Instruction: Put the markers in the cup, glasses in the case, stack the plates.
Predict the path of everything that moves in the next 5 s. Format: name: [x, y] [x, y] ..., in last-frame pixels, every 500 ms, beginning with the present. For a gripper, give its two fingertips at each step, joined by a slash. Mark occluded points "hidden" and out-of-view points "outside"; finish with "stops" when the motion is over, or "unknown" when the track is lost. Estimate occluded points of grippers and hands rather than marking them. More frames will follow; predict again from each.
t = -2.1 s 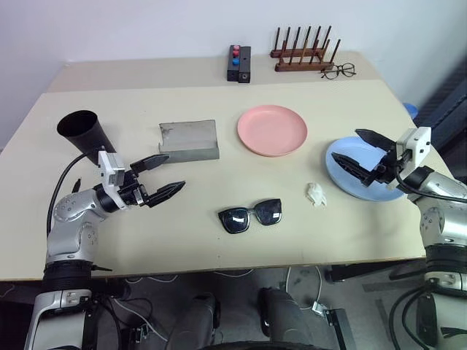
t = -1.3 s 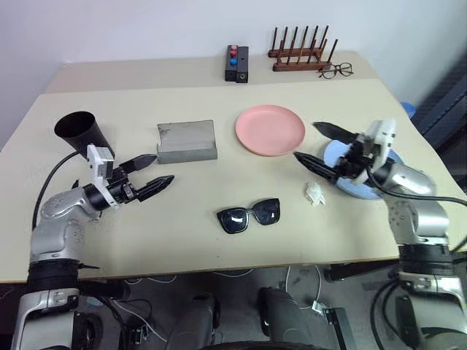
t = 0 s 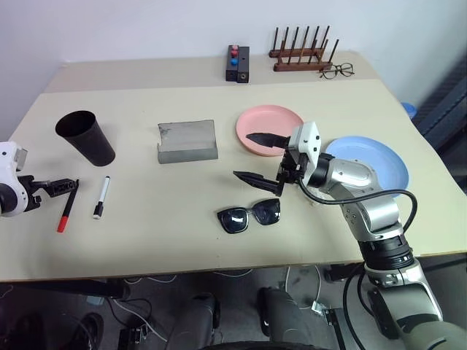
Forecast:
black marker with red cap: [68, 206] [68, 206] [78, 203] [90, 199] [100, 113] [27, 43] [43, 83] [61, 101] hidden hidden hidden
left gripper: [74, 183]/[77, 186] [80, 187]/[85, 189] [89, 189]/[93, 191] [99, 185]/[102, 187] [101, 101]/[104, 104] [18, 28]/[25, 30] [34, 71]/[41, 71] [53, 91]/[60, 92] [39, 90]/[77, 93] [75, 128]/[97, 131] [111, 171]/[117, 173]
right gripper: [246, 136]/[233, 172] [249, 136]/[236, 172] [252, 133]/[238, 169] [255, 130]/[240, 166] [269, 111]/[253, 144] [269, 113]/[252, 147] [268, 112]/[252, 147] [268, 112]/[251, 147] [268, 112]/[251, 147] [259, 125]/[250, 166] [251, 139]/[248, 184]

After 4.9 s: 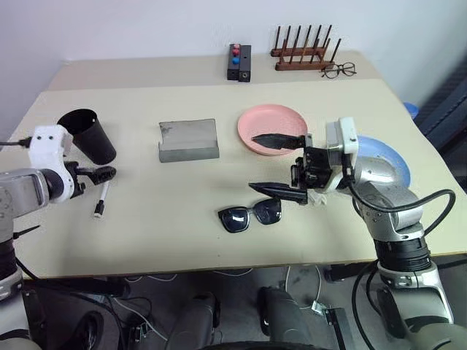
white marker with black cap: [101, 198] [104, 198] [107, 199] [109, 192] [87, 148] [64, 104] [60, 98] [61, 104] hidden hidden hidden
left gripper: [111, 170]/[117, 172] [111, 176]/[117, 178] [112, 182]/[117, 184] [112, 178]/[117, 179] [84, 133]/[90, 134] [56, 89]/[63, 89] [52, 84]/[59, 84] [53, 89]/[60, 90] [39, 81]/[81, 85] [139, 85]/[166, 106] [194, 142]/[210, 160]
right gripper: [251, 139]/[248, 184] [251, 139]/[247, 183] [252, 139]/[245, 182] [253, 139]/[245, 181] [254, 137]/[246, 178] [256, 136]/[247, 175] [263, 125]/[251, 163] [263, 123]/[252, 161] [263, 124]/[251, 162] [271, 113]/[256, 149] [278, 115]/[260, 149]

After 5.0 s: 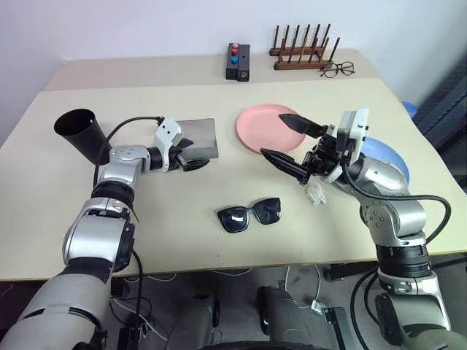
grey glasses case: [188, 141] [180, 142] [194, 158] [201, 169] [206, 173] stops
left gripper: [194, 142]/[210, 160] [205, 151]/[209, 154] [213, 166]/[216, 169] [217, 180]/[219, 184] [222, 184]/[224, 189] [223, 165]/[223, 188] [195, 133]/[198, 155] [159, 134]/[169, 156] [151, 145]/[163, 168] [156, 150]/[166, 174] [166, 168]/[169, 196]
right gripper: [278, 115]/[260, 149] [281, 115]/[261, 149] [280, 115]/[260, 150] [280, 116]/[260, 150] [280, 116]/[260, 150] [279, 117]/[260, 151] [275, 122]/[258, 159] [265, 141]/[252, 176] [266, 149]/[258, 186] [270, 156]/[262, 193] [268, 169]/[265, 208]

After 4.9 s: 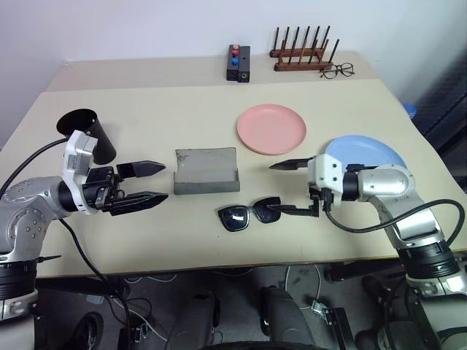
black sunglasses: [250, 215] [250, 215] [250, 215] [250, 214] [250, 212] [253, 211] [256, 210] [259, 209] stops
left gripper: [166, 167]/[169, 195] [166, 170]/[169, 200] [166, 173]/[170, 204] [165, 172]/[170, 203] [164, 171]/[169, 203] [167, 168]/[172, 198] [171, 165]/[174, 194] [174, 162]/[177, 190] [173, 168]/[176, 198] [172, 174]/[175, 206] [171, 179]/[174, 212]
right gripper: [269, 167]/[266, 206] [264, 178]/[264, 213] [261, 187]/[263, 219] [255, 192]/[256, 216] [250, 198]/[250, 214] [256, 195]/[259, 211] [265, 192]/[271, 207] [271, 189]/[279, 203] [268, 192]/[275, 207] [266, 195]/[270, 210] [264, 198]/[266, 212]

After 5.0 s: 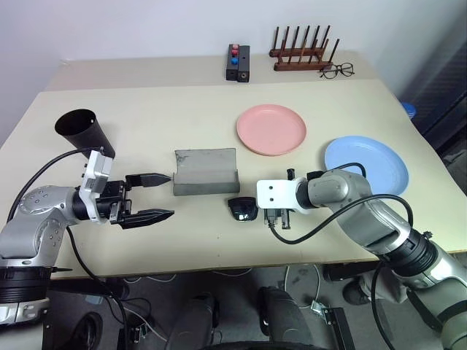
black sunglasses: [260, 208] [274, 198] [258, 166] [205, 149] [196, 150] [205, 163] [207, 168] [205, 171] [204, 174] stops
left gripper: [171, 179]/[174, 212] [175, 176]/[179, 209] [170, 168]/[174, 200] [157, 171]/[164, 203] [153, 172]/[161, 204] [154, 172]/[162, 204] [154, 173]/[163, 205] [153, 173]/[162, 205] [154, 172]/[163, 204] [161, 143]/[172, 172] [173, 117]/[185, 142]
right gripper: [264, 198]/[266, 212] [279, 191]/[281, 203] [263, 158]/[263, 168] [210, 142]/[210, 152] [201, 143]/[201, 155] [209, 157]/[209, 168] [210, 164]/[210, 175] [209, 166]/[209, 182] [207, 145]/[207, 167] [245, 117]/[232, 143] [281, 105]/[256, 133]

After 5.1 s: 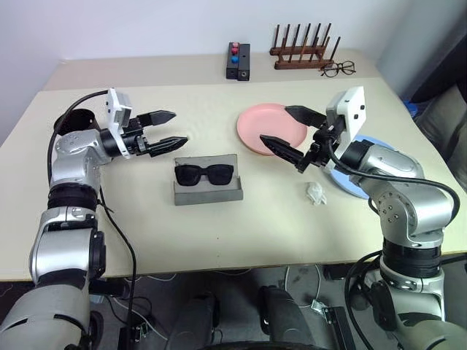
grey glasses case: [207, 180] [207, 180] [207, 180] [207, 180] [207, 180] [207, 180] [208, 181] [210, 182] [212, 185] [212, 190] [214, 196]
black sunglasses: [204, 175] [204, 175] [204, 175] [204, 175] [204, 175] [204, 175] [204, 176] [206, 176] [207, 181] [207, 187] hidden
left gripper: [177, 114]/[188, 139] [186, 110]/[198, 134] [195, 123]/[197, 127] [196, 125]/[198, 128] [198, 127]/[201, 130] [203, 143]/[206, 146] [202, 152]/[205, 155] [197, 153]/[200, 156] [198, 158]/[200, 161] [201, 168]/[204, 171] [201, 184]/[204, 188]
right gripper: [285, 108]/[259, 136] [296, 116]/[269, 143] [293, 119]/[266, 147] [293, 117]/[266, 147] [295, 124]/[269, 155] [290, 125]/[265, 157] [289, 124]/[264, 157] [288, 124]/[262, 157] stops

